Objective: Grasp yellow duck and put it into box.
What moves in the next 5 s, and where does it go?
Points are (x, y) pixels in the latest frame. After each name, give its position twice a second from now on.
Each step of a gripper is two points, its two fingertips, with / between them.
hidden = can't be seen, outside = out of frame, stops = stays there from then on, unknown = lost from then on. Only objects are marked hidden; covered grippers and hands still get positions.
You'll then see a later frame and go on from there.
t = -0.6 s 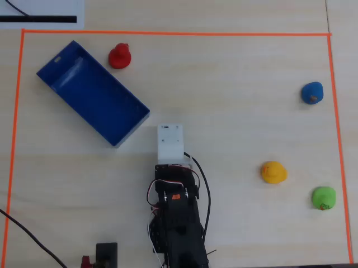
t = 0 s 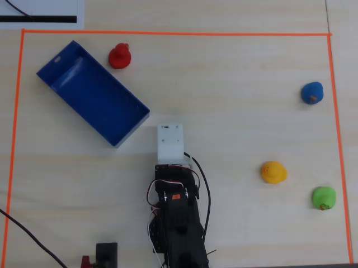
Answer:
gripper: (171, 166)/(171, 166) (171, 166)/(171, 166) (171, 166)/(171, 166) (171, 166)/(171, 166) (172, 166)/(172, 166) (186, 122)/(186, 122) (293, 111)/(289, 105) (290, 177)/(284, 157) (288, 167)/(279, 145) (287, 187)/(278, 164) (281, 186)/(273, 171)

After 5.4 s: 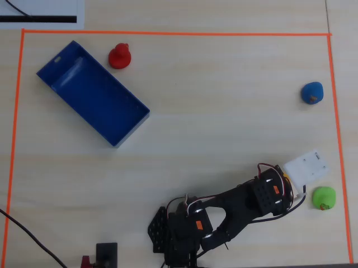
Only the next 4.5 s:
yellow rubber duck: (277, 176) (239, 136) (149, 114) hidden hidden (89, 106) stops
gripper: (278, 185)/(277, 182) (239, 138)/(237, 136) (149, 116)/(146, 116) (108, 104)/(104, 104) (112, 100)/(103, 100) (125, 91)/(109, 90) (174, 104)/(174, 104) (174, 158)/(174, 158) (174, 167)/(174, 167) (173, 167)/(173, 167)

